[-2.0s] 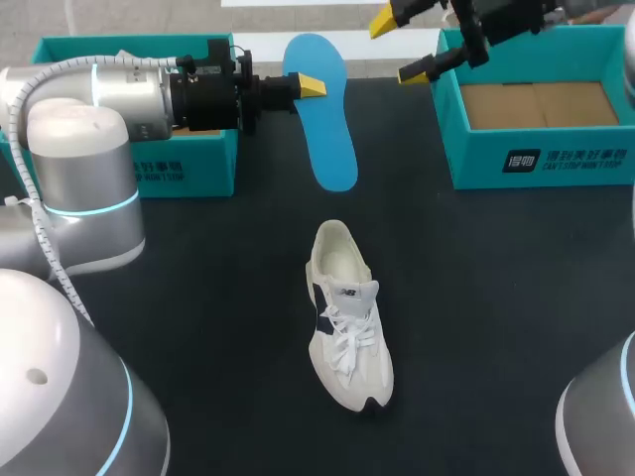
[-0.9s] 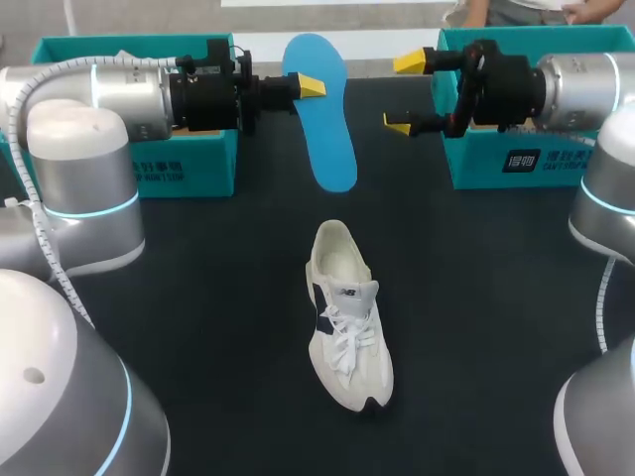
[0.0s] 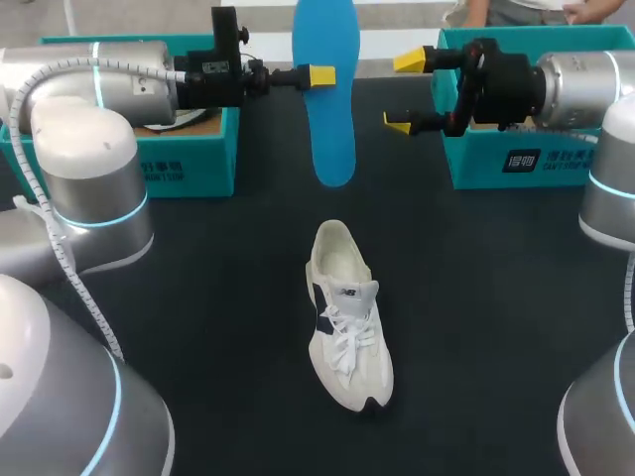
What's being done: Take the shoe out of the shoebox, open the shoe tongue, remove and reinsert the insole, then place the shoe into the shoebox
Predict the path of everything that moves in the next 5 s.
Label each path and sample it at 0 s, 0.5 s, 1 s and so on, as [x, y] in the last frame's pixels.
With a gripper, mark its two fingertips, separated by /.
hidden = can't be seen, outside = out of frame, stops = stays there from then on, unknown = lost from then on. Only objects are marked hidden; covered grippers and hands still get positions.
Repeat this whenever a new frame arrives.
black and blue insole: [328, 79] [324, 69] [323, 61] [326, 64] [333, 95] [327, 106] [326, 106] [335, 101] [349, 97] [357, 97] [361, 97]
robot's left gripper: [333, 80]/[334, 80] [329, 82]/[329, 83] [325, 75]/[326, 78] [325, 78]/[326, 82] [326, 101]/[326, 105] [323, 102]/[323, 106] [323, 106]/[322, 109] [331, 94]/[331, 97] [348, 90]/[347, 93] [353, 92]/[353, 94] [357, 89]/[356, 94]
robot's right gripper: [392, 74]/[384, 120] [391, 74]/[384, 120] [391, 73]/[384, 120] [391, 74]/[383, 120] [391, 73]/[384, 120] [391, 73]/[384, 120] [391, 73]/[381, 119] [373, 95]/[365, 126] [359, 103]/[356, 117] [354, 102]/[351, 113] [351, 109]/[350, 112]

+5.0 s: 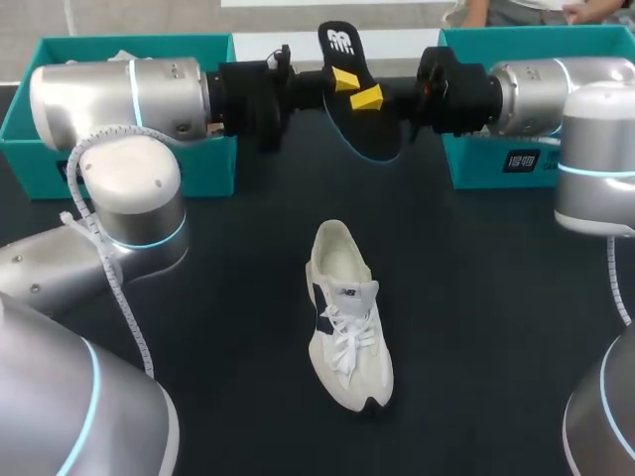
black and blue insole: [361, 97] [369, 87] [375, 78] [379, 88] [383, 103] [383, 111] [382, 117] [381, 124] [365, 130] [351, 137] [348, 149]
robot's left gripper: [357, 89]/[356, 94] [345, 86]/[339, 134] [314, 133]/[308, 194] [309, 124]/[300, 184] [302, 157]/[290, 216] [301, 193]/[288, 250] [302, 192]/[290, 249] [295, 207]/[284, 262] [290, 227]/[281, 277] [291, 220]/[283, 268] [285, 225]/[281, 272]
robot's right gripper: [351, 109]/[350, 112] [361, 103]/[361, 104] [368, 104]/[368, 105] [369, 102]/[369, 103] [374, 134]/[373, 133] [382, 152]/[381, 152] [382, 152]/[382, 152] [378, 157]/[377, 156] [354, 175]/[353, 174] [334, 172]/[334, 171] [338, 177]/[337, 176]

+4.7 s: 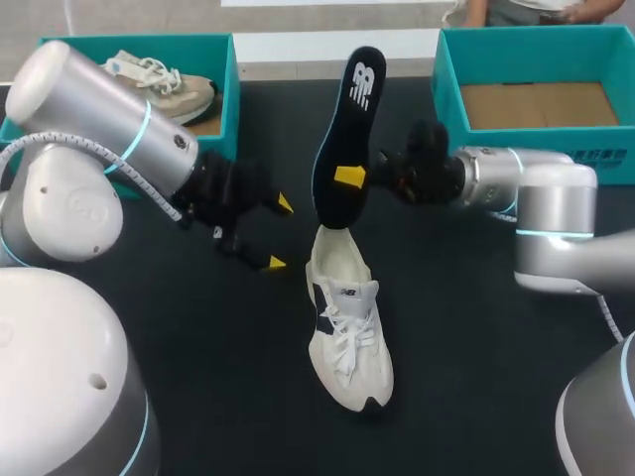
black and blue insole: [347, 141] [349, 154] [351, 167] [348, 185] [346, 198] [343, 206] [339, 214] [335, 216] [335, 215] [337, 216] [338, 229]
robot's right gripper: [335, 176]/[334, 175] [338, 178]/[337, 177] [335, 197]/[335, 195] [334, 216]/[334, 215] [336, 234]/[336, 233] [337, 239]/[336, 238] [333, 252]/[332, 251] [329, 252]/[329, 251] [327, 248]/[325, 243] [327, 235]/[325, 230] [328, 247]/[328, 246]

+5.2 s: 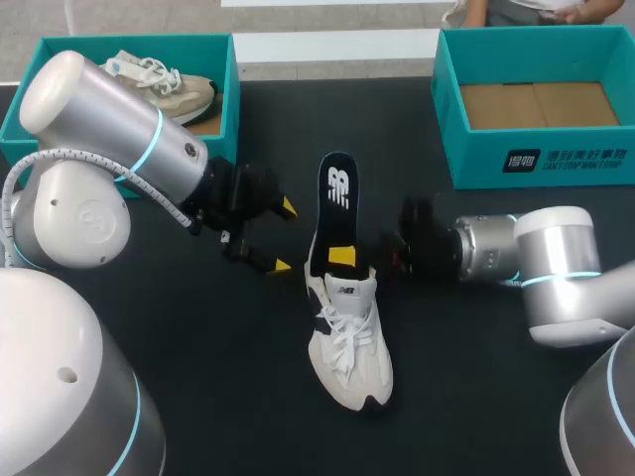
black and blue insole: [338, 238] [340, 238] [341, 239] [342, 262] [344, 261] [346, 277] [347, 286] [347, 292] [347, 301] [346, 313] [346, 313]
robot's right gripper: [328, 259]/[328, 258] [331, 248]/[328, 241] [336, 237]/[335, 235] [337, 260]/[336, 259] [339, 246]/[338, 242] [337, 257]/[336, 257] [341, 254]/[340, 250] [340, 259]/[340, 258] [344, 252]/[342, 245] [337, 259]/[337, 258] [342, 258]/[339, 250]

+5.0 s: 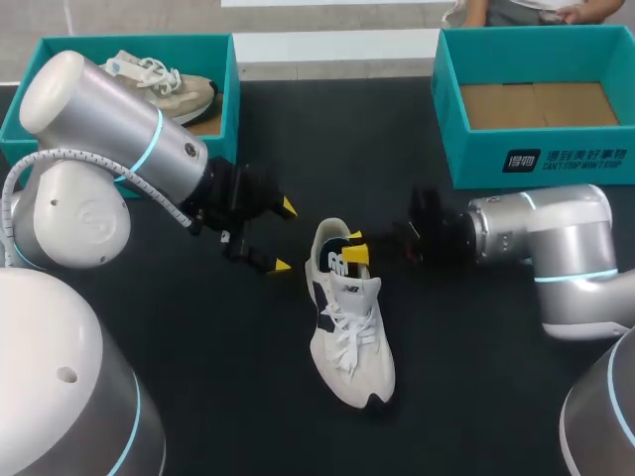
robot's left gripper: [291, 223]/[286, 270] [291, 223]/[286, 270] [291, 223]/[286, 270] [291, 223]/[286, 270] [272, 221]/[269, 265] [248, 203]/[249, 248] [220, 183]/[227, 228] [207, 166]/[206, 215] [203, 170]/[203, 220] stops
robot's right gripper: [342, 258]/[339, 250] [339, 235]/[336, 223] [356, 211]/[356, 209] [359, 200]/[359, 200] [351, 231]/[351, 231] [351, 244]/[351, 244] [351, 245]/[351, 245] [348, 251]/[348, 251] [349, 251]/[349, 251] [351, 254]/[351, 254] [342, 264]/[342, 264]

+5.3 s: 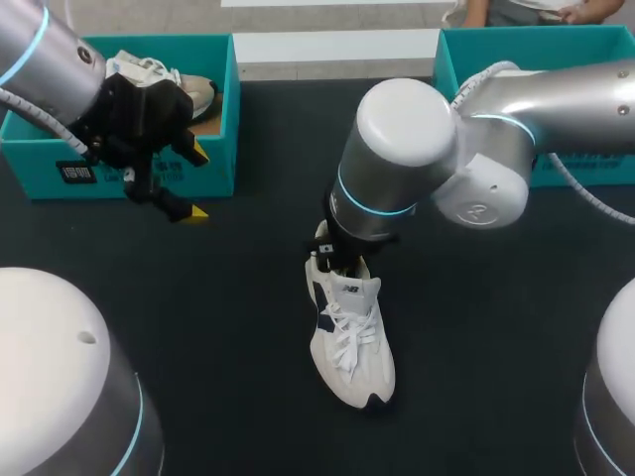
robot's right gripper: [338, 272]/[338, 272] [330, 256]/[330, 256] [329, 261]/[329, 261] [331, 256]/[331, 256] [335, 264]/[335, 264] [344, 257]/[344, 257] [337, 271]/[337, 271] [338, 277]/[338, 277] [323, 286]/[354, 281] [320, 290]/[373, 282] [318, 295]/[372, 287]

